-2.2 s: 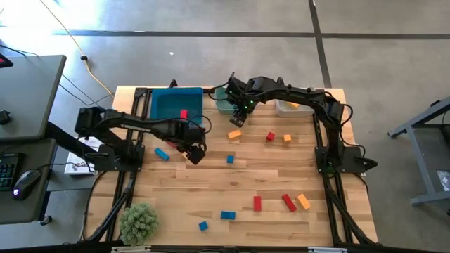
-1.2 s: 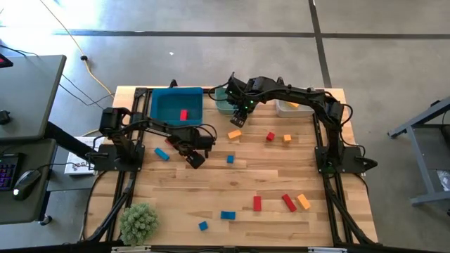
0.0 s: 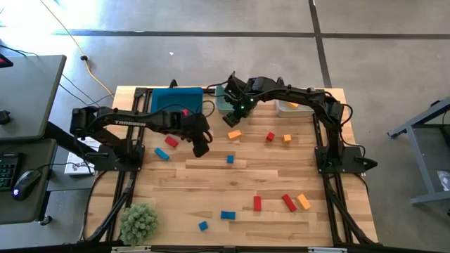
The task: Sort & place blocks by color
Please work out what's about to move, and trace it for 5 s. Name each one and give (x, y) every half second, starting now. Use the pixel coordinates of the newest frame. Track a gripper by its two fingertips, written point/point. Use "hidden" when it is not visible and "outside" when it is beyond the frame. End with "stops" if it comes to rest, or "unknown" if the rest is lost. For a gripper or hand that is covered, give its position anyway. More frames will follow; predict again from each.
robot's left gripper: (205, 137)/(206, 141) (208, 129)/(209, 134) (212, 124)/(212, 129) (216, 119)/(215, 124) (215, 117)/(215, 121) (215, 114)/(216, 124) (213, 112)/(214, 123) (206, 105)/(210, 115) (199, 101)/(205, 109) (196, 98)/(203, 106) (195, 97)/(202, 104)
robot's right gripper: (229, 124)/(234, 119) (217, 122)/(222, 120) (215, 124)/(221, 123) (216, 124)/(222, 123) (218, 122)/(219, 122) (220, 122)/(221, 122) (237, 119)/(239, 118) (258, 104)/(259, 103) (278, 90)/(279, 88) (289, 90)/(291, 89) (284, 100)/(286, 99)

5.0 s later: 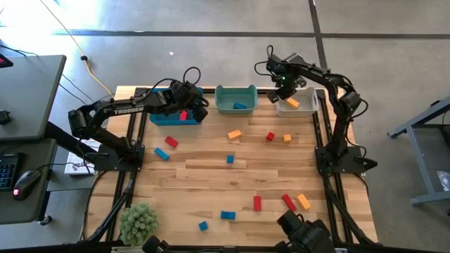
robot's left gripper: (195, 97)/(202, 104) (195, 97)/(202, 104) (195, 97)/(202, 104) (191, 109)/(198, 116) (180, 125)/(184, 135) (181, 138)/(183, 148) (182, 144)/(184, 155) stops
robot's right gripper: (284, 100)/(286, 99) (283, 101)/(287, 99) (284, 98)/(289, 95) (278, 100)/(283, 98) (269, 111)/(274, 109) (267, 125)/(272, 122) (267, 154)/(272, 151) (273, 181)/(279, 177) (280, 197)/(288, 192) (282, 202)/(290, 199) (282, 202)/(290, 199)

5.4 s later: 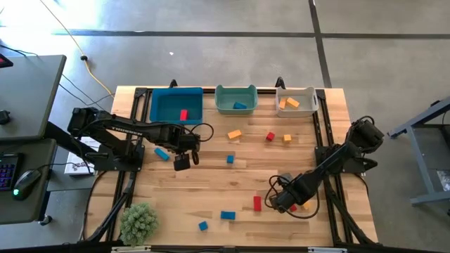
long red block: (289, 202) (284, 202) (279, 202) (265, 189) (254, 161) (249, 129) (243, 101) (238, 89) (234, 92) (230, 96) (227, 96)
robot's left gripper: (185, 145)/(187, 156) (186, 145)/(187, 155) (187, 144)/(189, 155) (192, 140)/(194, 151) (194, 128)/(199, 138) (195, 118)/(201, 126) (209, 107)/(215, 114) (222, 95)/(226, 102) (227, 94)/(228, 102) stops
robot's right gripper: (283, 201)/(290, 198) (285, 200)/(289, 199) (278, 199)/(281, 198) (261, 186)/(264, 185) (249, 158)/(252, 157) (244, 128)/(246, 126) (241, 101)/(242, 99) (235, 88)/(236, 86) (232, 91)/(232, 88) (229, 95)/(228, 92) (225, 94)/(225, 92)

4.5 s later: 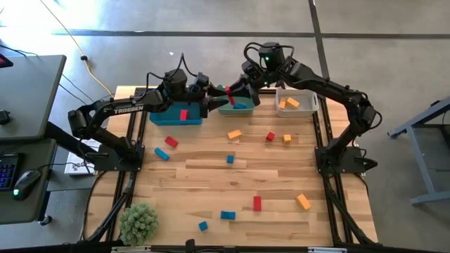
long red block: (230, 96) (227, 96) (225, 96) (224, 96) (220, 97) (200, 100) (191, 96) (191, 98) (194, 100) stops
robot's left gripper: (228, 94)/(229, 102) (228, 93)/(229, 100) (228, 93)/(229, 98) (228, 94)/(229, 97) (220, 97)/(221, 99) (197, 101)/(199, 103) (188, 100)/(191, 101) (186, 101)/(190, 102) (186, 100)/(190, 102) (189, 103)/(193, 105) (189, 103)/(193, 105)
robot's right gripper: (229, 95)/(228, 92) (225, 94)/(225, 92) (223, 94)/(224, 92) (223, 95)/(224, 92) (225, 88)/(227, 81) (232, 88)/(233, 80) (231, 95)/(231, 88) (232, 113)/(231, 107) (233, 134)/(231, 127) (235, 138)/(233, 130) (235, 139)/(234, 135)

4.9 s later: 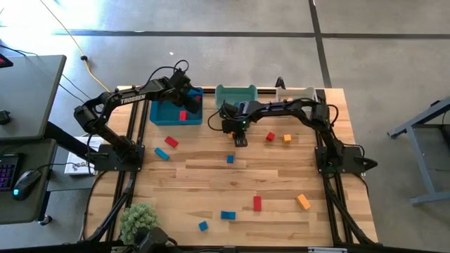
orange rectangular block: (234, 134) (236, 134) hidden hidden hidden (290, 103) (288, 106) (288, 107) (288, 107) (288, 107) hidden
robot's left gripper: (189, 103)/(193, 105) (189, 103)/(193, 105) (189, 103)/(193, 105) (189, 103)/(193, 105) (191, 100)/(195, 103) (200, 98)/(204, 101) (202, 105)/(208, 109) (193, 118)/(199, 124) (178, 139)/(184, 146) (170, 144)/(170, 154) (161, 147)/(157, 156)
robot's right gripper: (235, 139)/(234, 135) (235, 137)/(235, 134) (246, 122)/(246, 119) (266, 105)/(267, 101) (282, 97)/(285, 95) (289, 96)/(295, 93) (290, 95)/(296, 92) (290, 95)/(296, 92) (283, 102)/(289, 99) (279, 110)/(284, 107) (276, 112)/(281, 109)

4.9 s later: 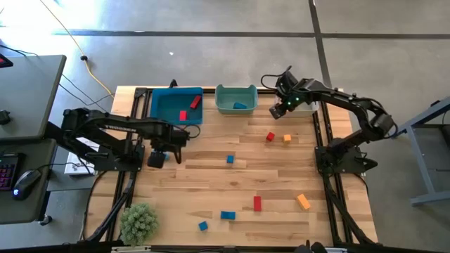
long blue block: (162, 154) (162, 154) (162, 154) (162, 153) (167, 154) hidden hidden hidden (217, 71) (225, 82) (227, 91)
robot's left gripper: (162, 146)/(159, 156) (164, 148)/(160, 157) (167, 151)/(163, 160) (166, 151)/(163, 158) (168, 154)/(167, 157) (188, 144)/(188, 147) (211, 111)/(212, 114) (216, 87)/(218, 90) (215, 73)/(217, 75) (228, 82)/(230, 84) (228, 92)/(230, 94)
robot's right gripper: (276, 112)/(281, 109) (274, 110)/(279, 107) (274, 110)/(279, 107) (274, 110)/(279, 106) (273, 109)/(278, 106) (269, 96)/(274, 92) (266, 85)/(271, 81) (263, 79)/(268, 74) (265, 72)/(271, 69) (265, 68)/(271, 66) (261, 76)/(267, 74)

